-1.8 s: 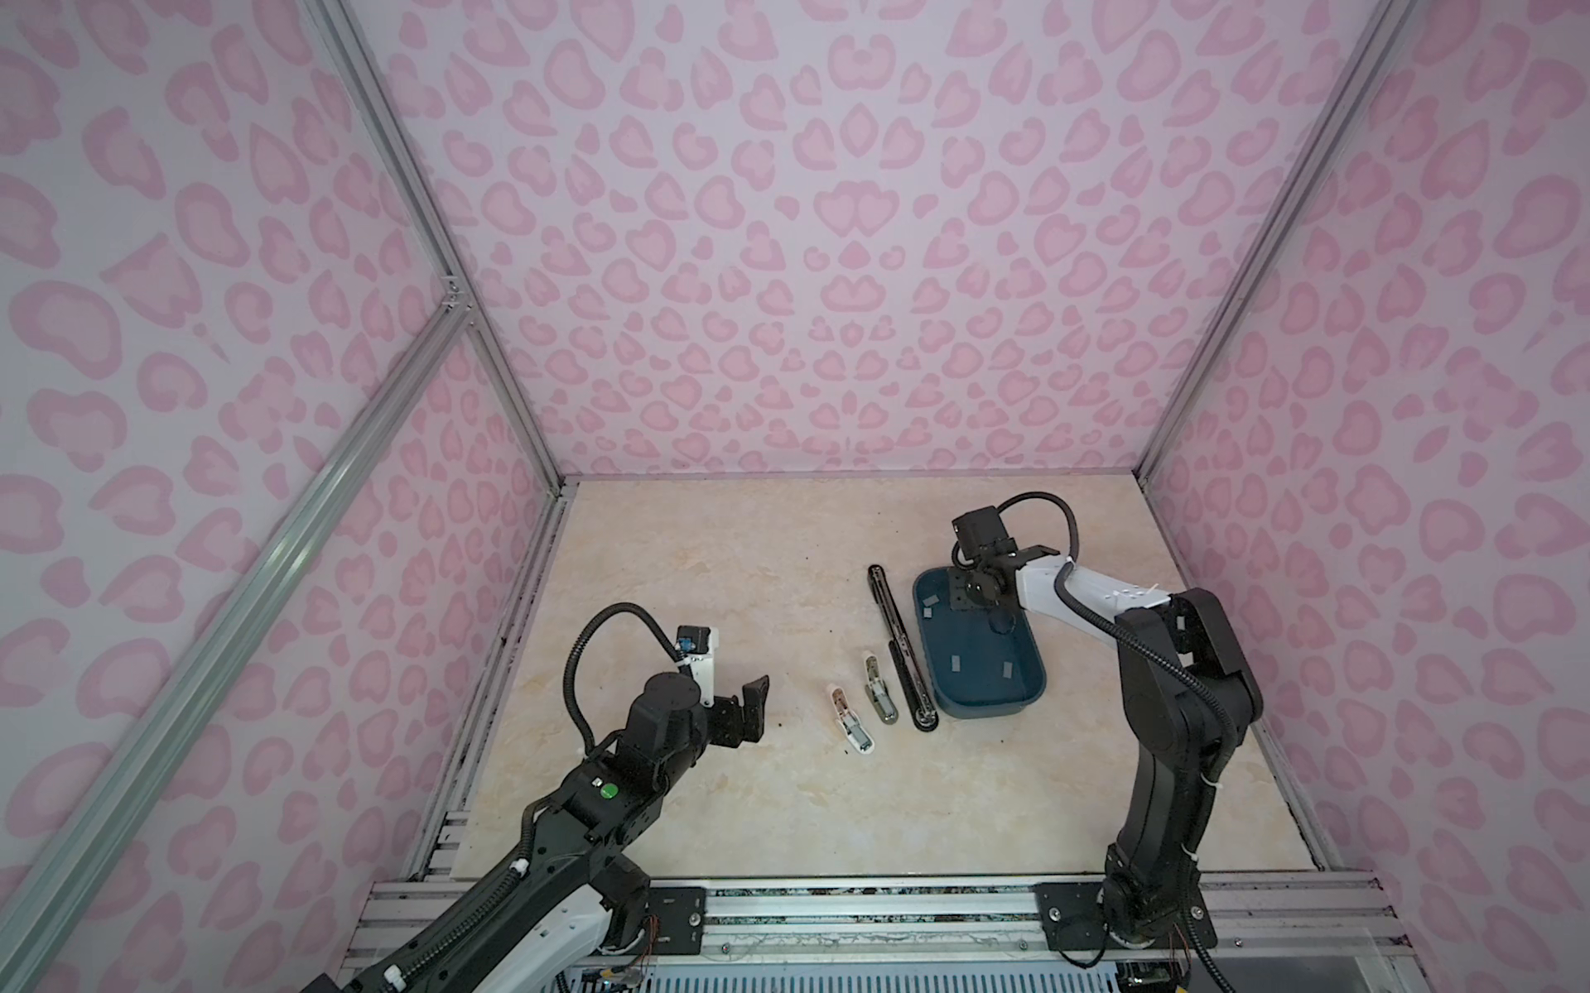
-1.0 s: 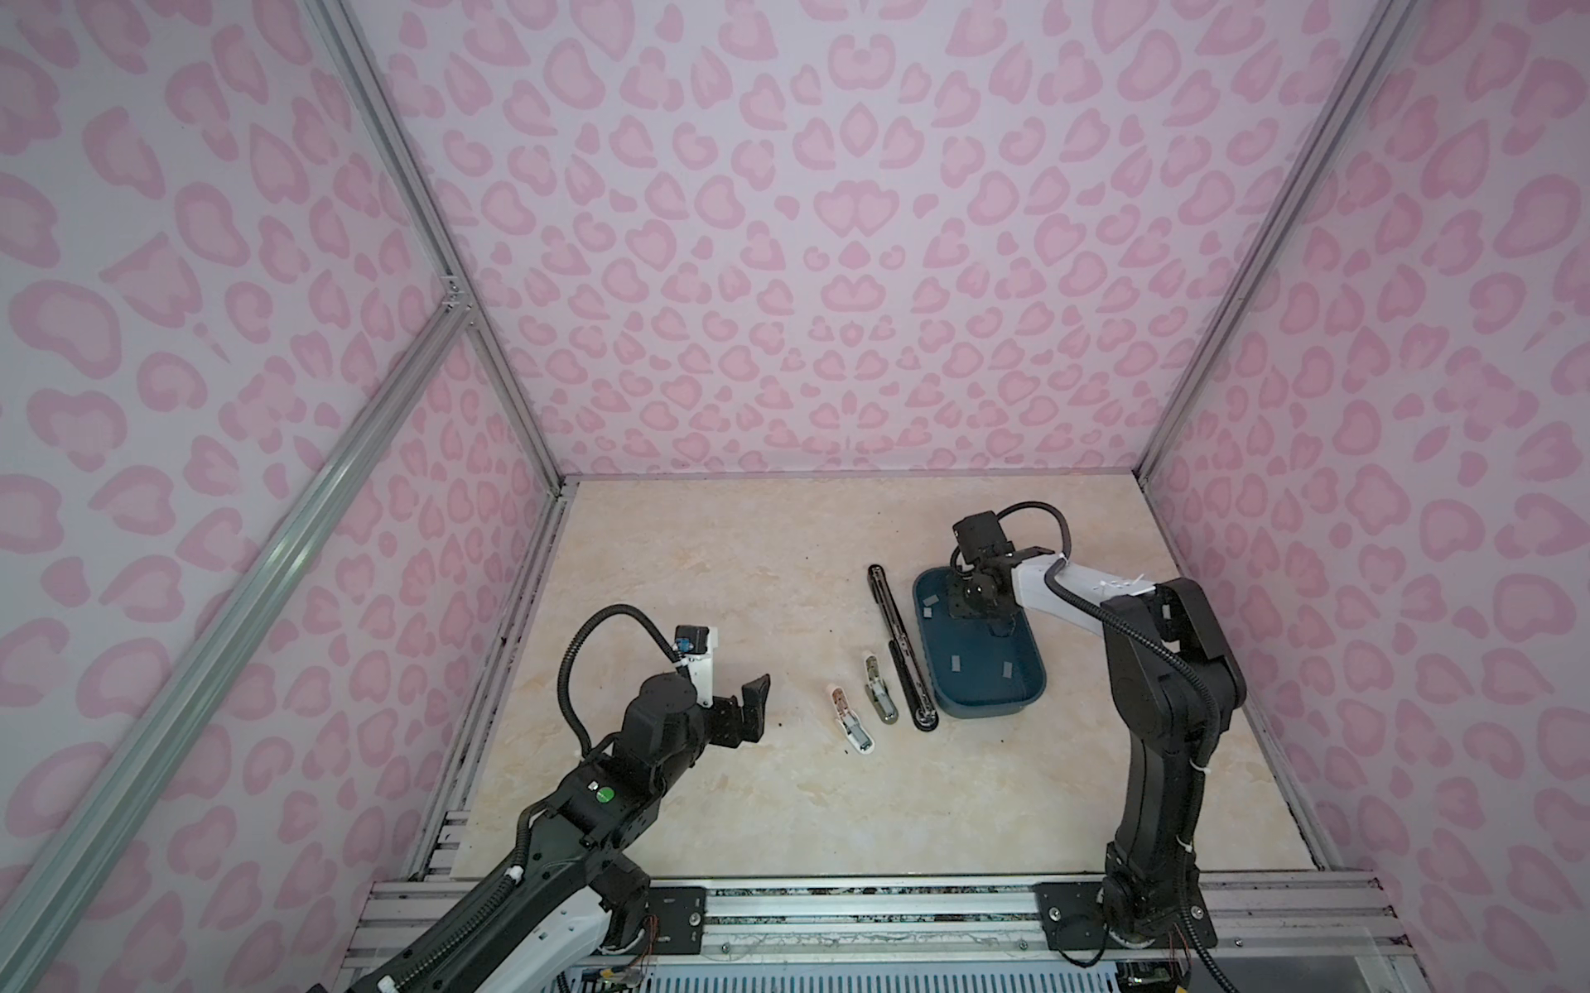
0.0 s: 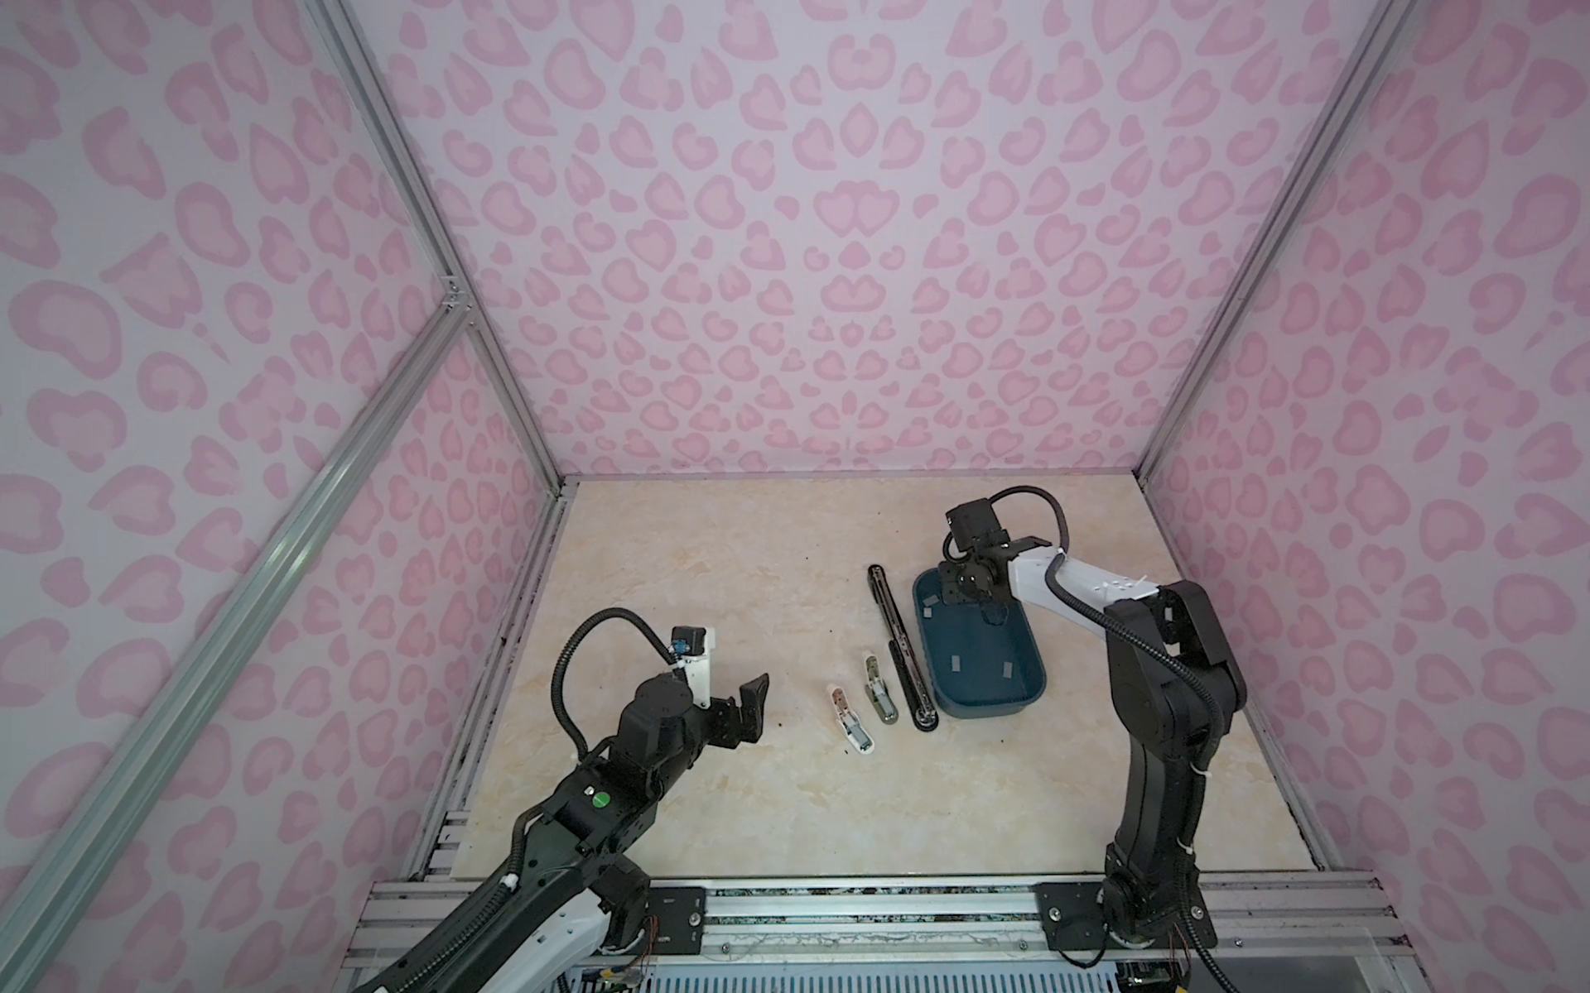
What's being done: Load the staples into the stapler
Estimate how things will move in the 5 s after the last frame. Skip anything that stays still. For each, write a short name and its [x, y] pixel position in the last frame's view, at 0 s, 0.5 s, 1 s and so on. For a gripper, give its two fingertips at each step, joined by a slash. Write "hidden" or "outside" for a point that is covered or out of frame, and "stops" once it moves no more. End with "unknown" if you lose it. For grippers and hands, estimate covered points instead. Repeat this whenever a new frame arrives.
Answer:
robot's right gripper: [947, 586]/[973, 584] [946, 596]/[972, 593] [952, 608]/[974, 605] [955, 609]/[979, 607] [951, 606]/[970, 605] [952, 604]/[964, 604] [955, 600]/[965, 599] [953, 600]/[965, 599] [956, 603]/[962, 603] [955, 609]/[960, 608] [924, 629]/[929, 628]

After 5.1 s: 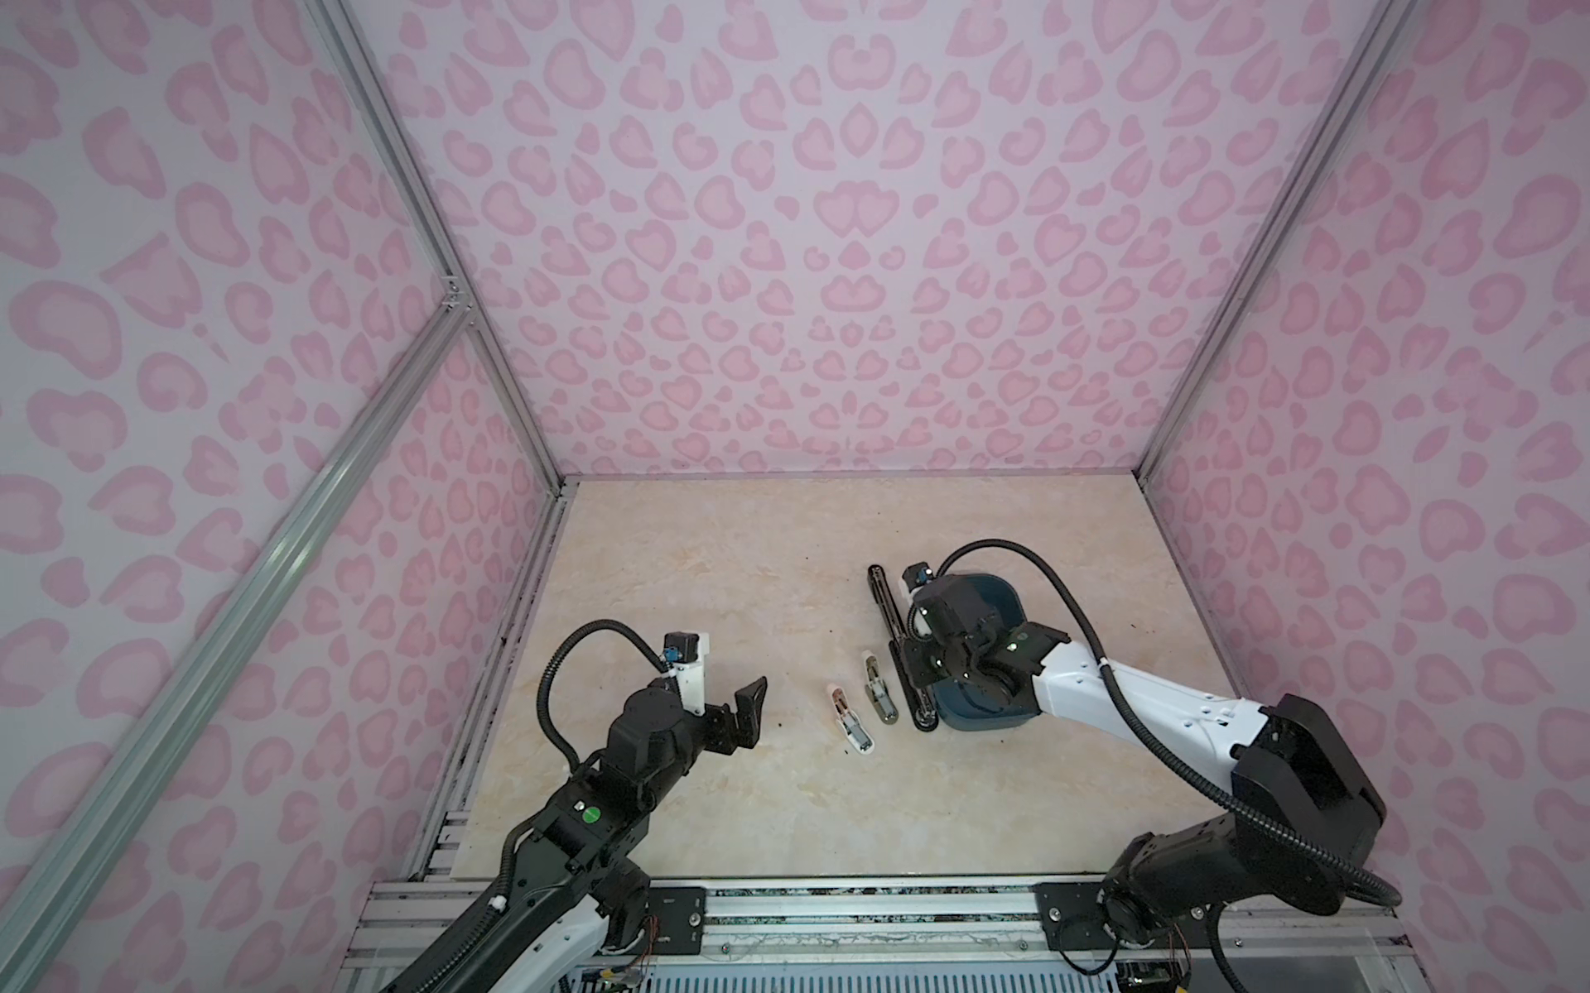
robot's right gripper: [909, 644]/[913, 643] [918, 680]/[922, 679] [935, 680]/[940, 679] [919, 677]/[923, 676] stops

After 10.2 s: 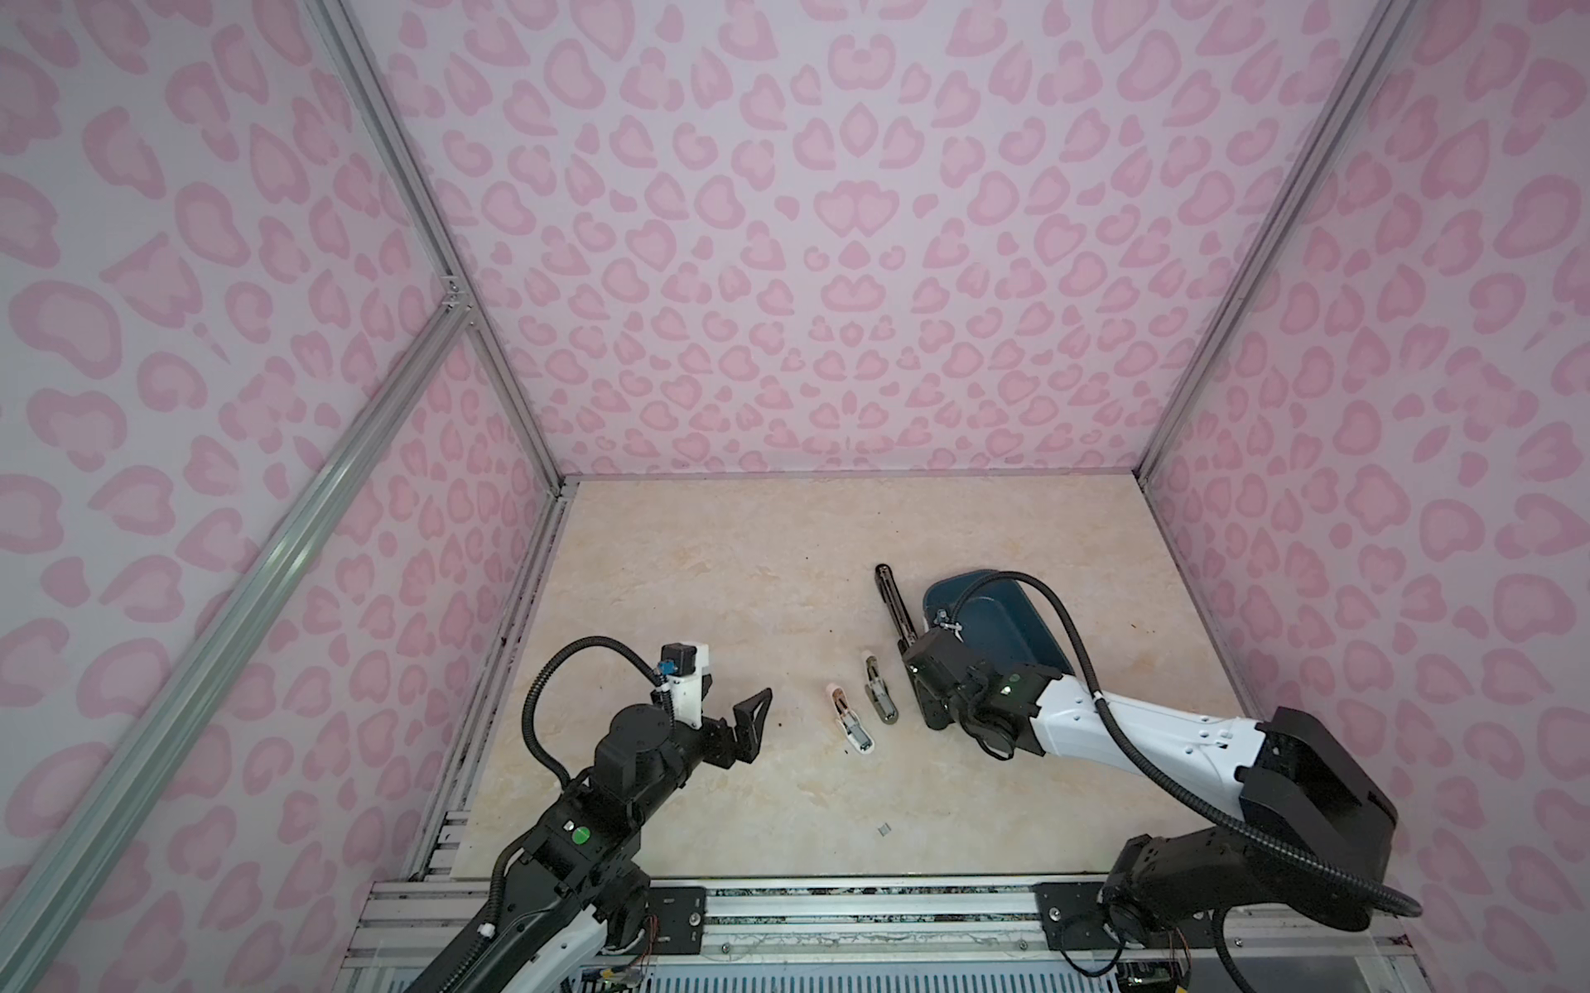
robot's right gripper: [941, 680]/[944, 679] [921, 669]/[921, 669] [925, 665]/[926, 665] [926, 670]/[927, 670] [917, 672]/[929, 668] [896, 761]/[906, 754] [889, 810]/[898, 804] [883, 827]/[890, 821] [886, 819]/[887, 818] [1007, 652]/[1008, 652] [1016, 668]/[1016, 668]

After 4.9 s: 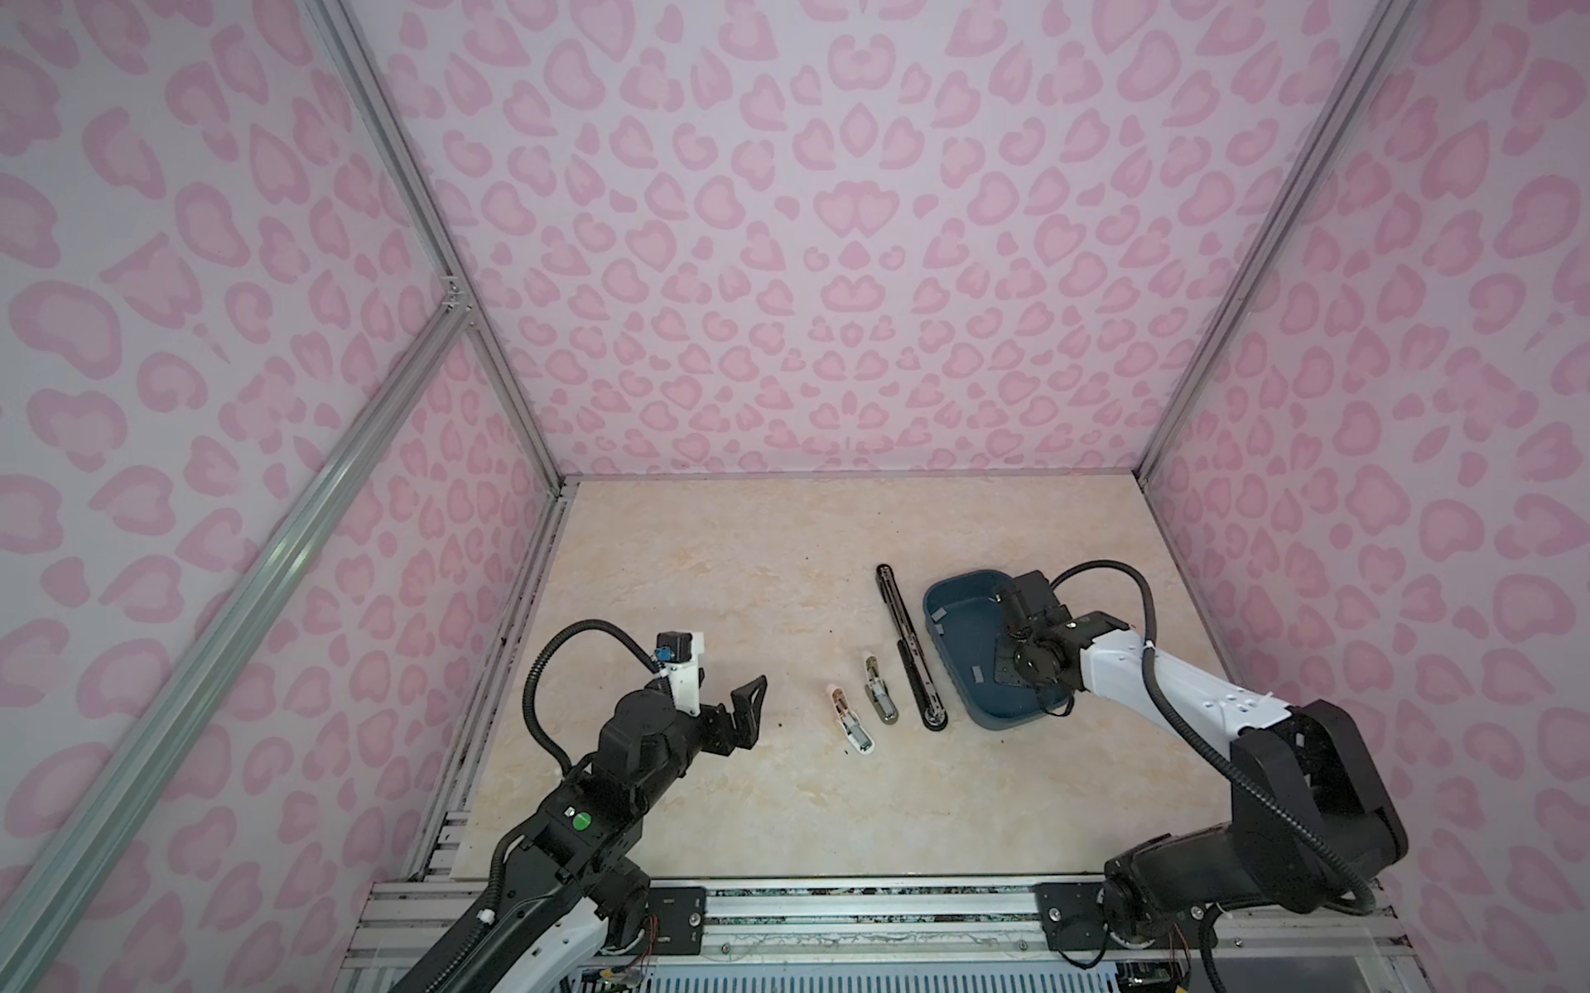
robot's left gripper: [705, 671]/[764, 681] [726, 677]/[784, 686] [766, 670]/[816, 681] [787, 664]/[832, 676] [789, 672]/[832, 683] [803, 676]/[840, 686] [828, 685]/[853, 693] [841, 723]/[855, 730] [837, 705]/[852, 712] [834, 710]/[849, 717] [829, 721]/[844, 729]
robot's right gripper: [1020, 666]/[1020, 666] [1008, 655]/[1028, 657] [886, 726]/[911, 708] [864, 759]/[897, 736] [858, 753]/[880, 737] [850, 749]/[865, 737] [846, 748]/[859, 738] [850, 743]/[866, 732] [855, 719]/[875, 706] [852, 723]/[864, 716] [853, 725]/[864, 720]

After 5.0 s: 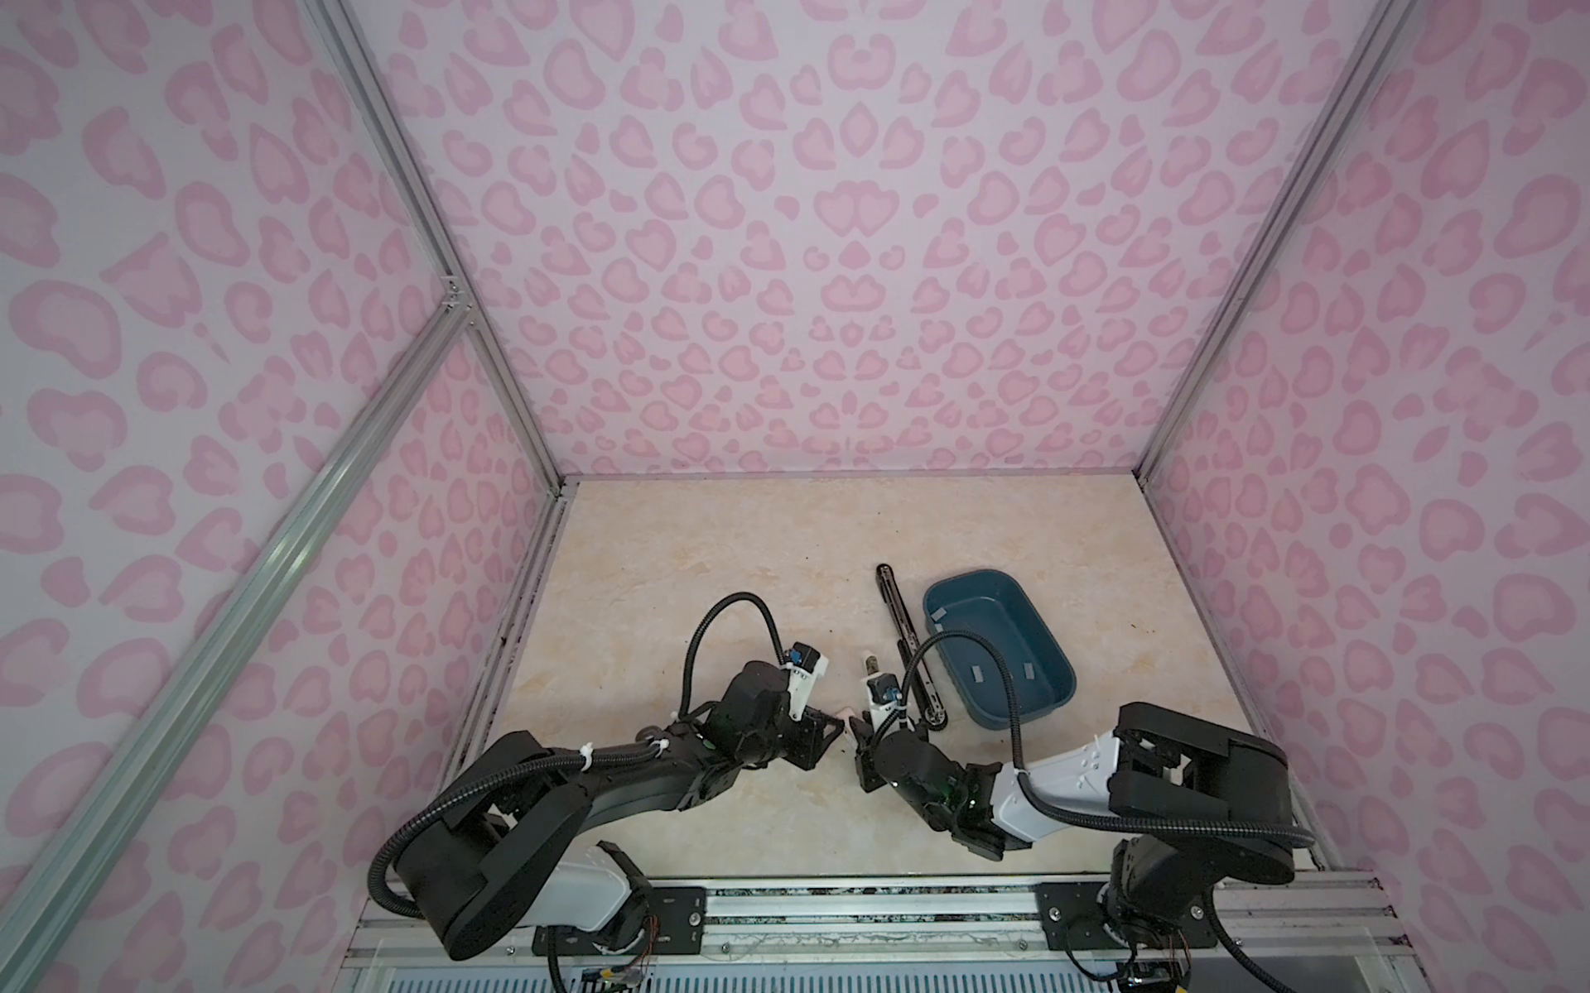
robot's left gripper: [829, 721]/[844, 729] [830, 715]/[846, 723] [821, 659]/[846, 669] [828, 652]/[856, 661] [839, 653]/[866, 661] [858, 654]/[885, 663] [871, 671]/[891, 680] [870, 680]/[890, 690] [870, 670]/[892, 681] [839, 650]/[865, 657] [852, 663]/[877, 672]
robot's right gripper: [853, 725]/[864, 720] [845, 723]/[859, 717] [869, 694]/[901, 683] [883, 723]/[913, 709] [882, 719]/[898, 712] [880, 717]/[892, 712] [878, 713]/[890, 708] [891, 704]/[905, 699] [898, 668]/[910, 665] [878, 666]/[889, 663] [880, 691]/[889, 688]

